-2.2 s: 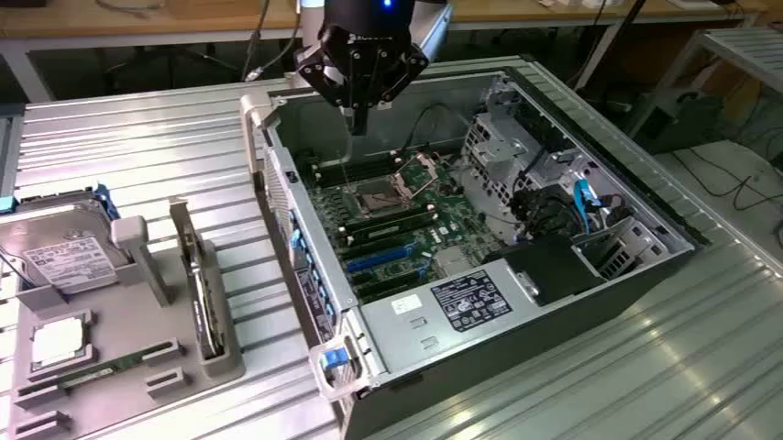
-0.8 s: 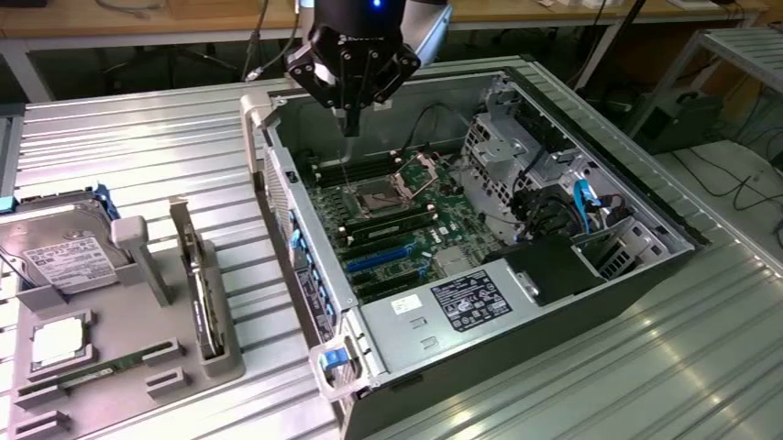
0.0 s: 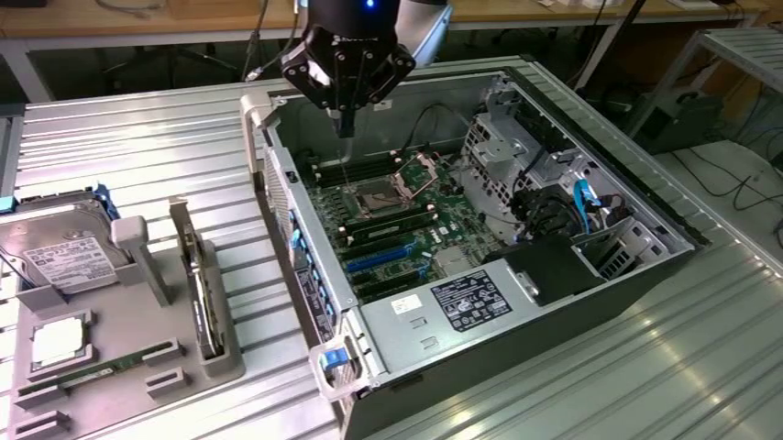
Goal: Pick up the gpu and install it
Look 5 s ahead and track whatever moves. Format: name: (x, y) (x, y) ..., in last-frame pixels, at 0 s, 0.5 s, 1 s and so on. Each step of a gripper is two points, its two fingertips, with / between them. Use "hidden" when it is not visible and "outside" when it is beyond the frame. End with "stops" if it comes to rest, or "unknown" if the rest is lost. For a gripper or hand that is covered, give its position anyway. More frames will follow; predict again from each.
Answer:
gripper: (345, 132)/(344, 132) (341, 133)/(341, 133) (339, 134)/(338, 134) (335, 135)/(334, 135) (331, 135)/(330, 135) (327, 136)/(327, 136) (323, 137)/(323, 137) (319, 138)/(318, 138) (313, 139)/(313, 139) (307, 141)/(306, 141) (302, 142)/(302, 142)

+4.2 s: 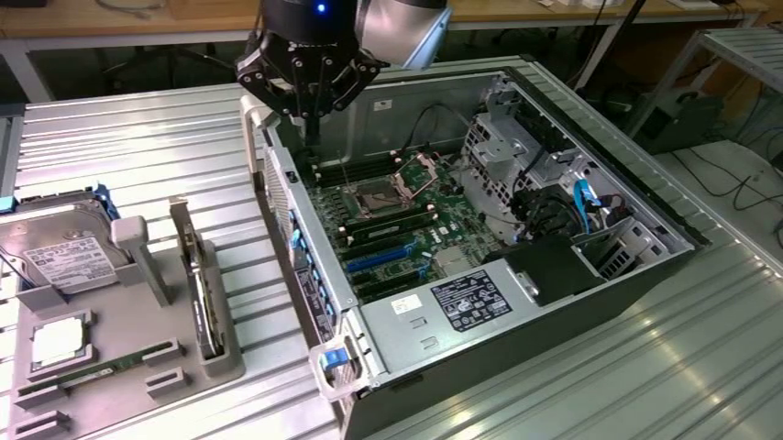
gripper: (311, 140)/(310, 140) (305, 141)/(304, 141) (301, 142)/(301, 143) (296, 144)/(296, 144) (289, 146)/(289, 146) (283, 148)/(283, 148) (275, 150)/(274, 150) (268, 152)/(267, 152) (261, 154)/(260, 154) (255, 156)/(254, 156) (249, 158)/(248, 158)

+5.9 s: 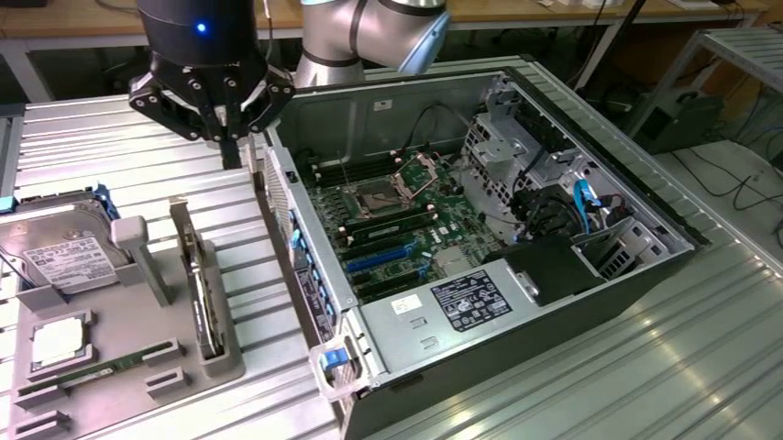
gripper: (234, 163)/(234, 163) (224, 166)/(224, 166) (219, 168)/(218, 168) (217, 168)/(216, 168) (209, 170)/(209, 170) (200, 172)/(199, 172) (189, 174)/(188, 174) (174, 178)/(173, 178) (162, 180)/(161, 181) stops

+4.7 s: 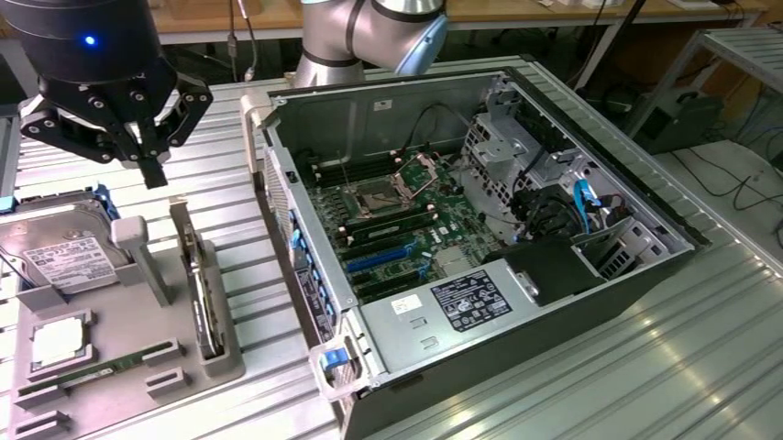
gripper: (157, 181)/(156, 182) (157, 181)/(156, 182) (157, 181)/(156, 182) (173, 177)/(140, 186) (184, 172)/(125, 187) (189, 173)/(121, 190) (191, 181)/(123, 196) (192, 186)/(124, 201) (194, 191)/(127, 206) (195, 195)/(129, 210) (198, 204)/(132, 219)

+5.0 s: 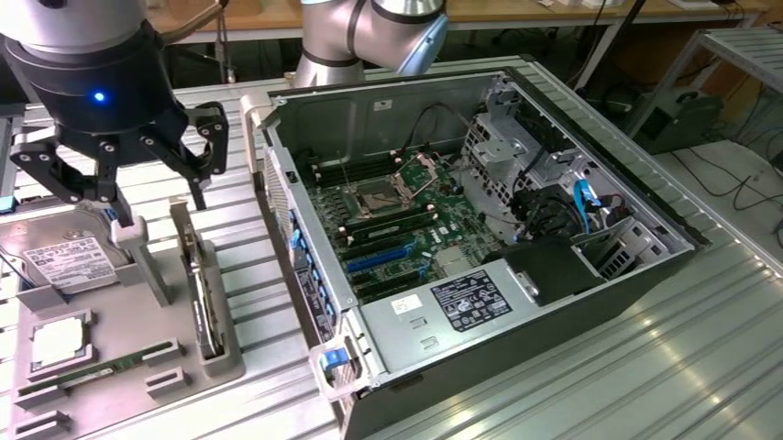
gripper: (198, 204)/(132, 219) (201, 214)/(135, 230) (205, 230)/(141, 246) (212, 255)/(151, 272) (216, 266)/(156, 283) (217, 272)/(159, 289) (219, 276)/(162, 293) (221, 281)/(165, 297) (223, 285)/(167, 302) (225, 291)/(171, 308) (226, 295)/(173, 312)

